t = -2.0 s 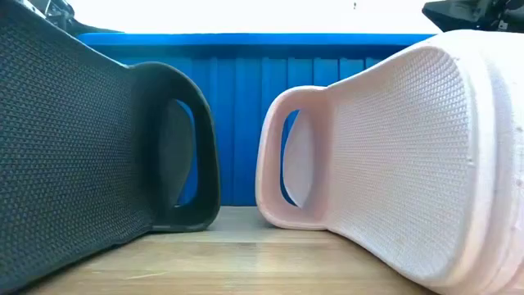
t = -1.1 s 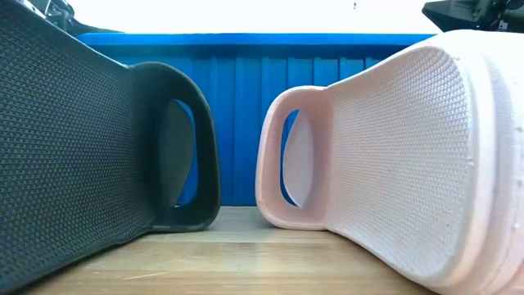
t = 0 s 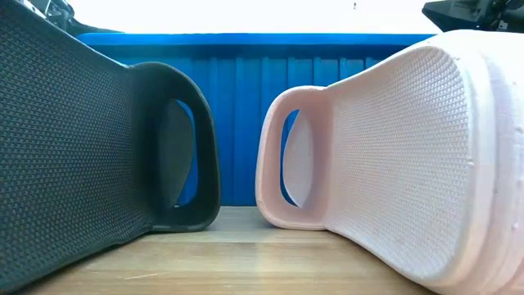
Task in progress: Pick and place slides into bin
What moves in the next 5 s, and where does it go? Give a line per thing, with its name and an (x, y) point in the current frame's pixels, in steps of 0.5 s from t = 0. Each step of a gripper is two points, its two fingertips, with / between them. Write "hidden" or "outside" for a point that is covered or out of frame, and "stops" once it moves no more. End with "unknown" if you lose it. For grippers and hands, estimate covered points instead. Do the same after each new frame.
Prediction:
left gripper: (123, 33)/(123, 33) (123, 33)/(123, 33) (123, 33)/(123, 33) (118, 33)/(118, 33) (115, 20)/(115, 20) (112, 8)/(112, 8) (111, 1)/(111, 1) (114, 0)/(114, 0) stops

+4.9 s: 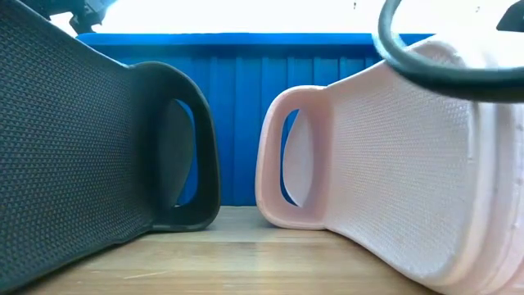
left gripper: (117, 0)/(117, 0) (121, 0)/(121, 0) (121, 0)/(121, 0) (121, 1)/(121, 1) (120, 4)/(120, 4) (119, 10)/(119, 10) (119, 11)/(119, 11) (119, 12)/(119, 12) (120, 12)/(120, 12) stops
right gripper: outside outside outside outside (368, 79)/(385, 79) (348, 102)/(364, 102) (348, 112)/(364, 112) (348, 121)/(364, 121) (341, 120)/(371, 120) (343, 96)/(376, 96) outside

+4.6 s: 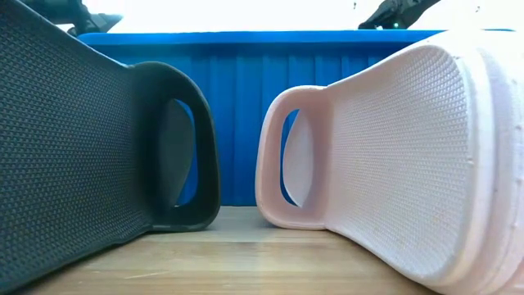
black slide sandal: hidden hidden hidden hidden hidden hidden hidden hidden (391, 10) (357, 9) (359, 14)
left gripper: (123, 16)/(123, 16) (124, 14)/(124, 14) (126, 12)/(126, 12) (128, 14)/(128, 14) (131, 19)/(131, 19) stops

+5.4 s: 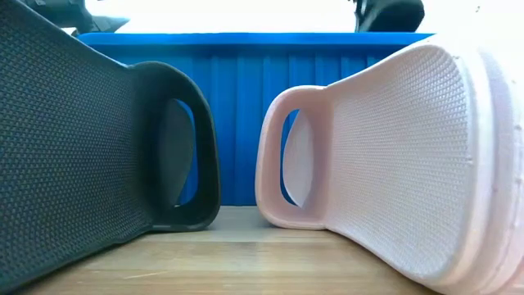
left gripper: (129, 20)/(129, 20) (127, 20)/(127, 20) (126, 20)/(126, 20) (126, 20)/(126, 20) (126, 20)/(126, 20) (126, 20)/(126, 20) (127, 12)/(127, 12) (128, 2)/(128, 2) (130, 1)/(130, 1) (129, 9)/(129, 9) (129, 14)/(129, 14)
right gripper: (360, 29)/(375, 29) (359, 73)/(374, 73) (353, 105)/(369, 105) (345, 111)/(375, 111) (344, 101)/(377, 101) (350, 82)/(383, 82) outside outside outside (495, 53)/(520, 57) (489, 66)/(520, 70)

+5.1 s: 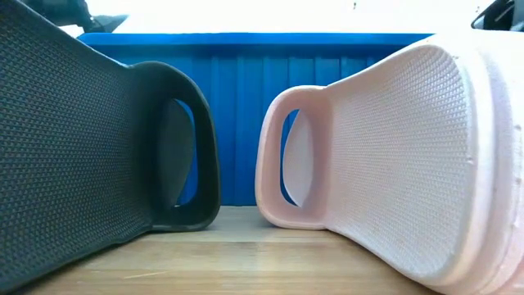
left gripper: (129, 15)/(129, 15) (135, 19)/(135, 19) (138, 22)/(138, 22) (138, 20)/(138, 20) (148, 7)/(148, 7) outside outside outside outside outside outside
right gripper: (487, 70)/(520, 74) (484, 73)/(511, 77) (483, 57)/(505, 61) outside outside outside (307, 53)/(323, 53) (291, 76)/(307, 76) (270, 98)/(287, 98) (262, 115)/(278, 115) (262, 115)/(278, 115)

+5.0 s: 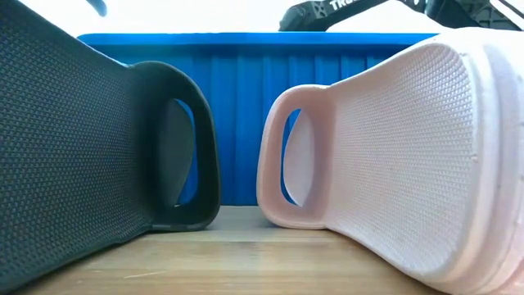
right gripper: (262, 115)/(278, 115) (259, 132)/(275, 132) (251, 132)/(278, 132) (256, 116)/(285, 116) (264, 98)/(293, 98) (299, 78)/(327, 78) (314, 103)/(342, 103) (315, 120)/(344, 120) stops

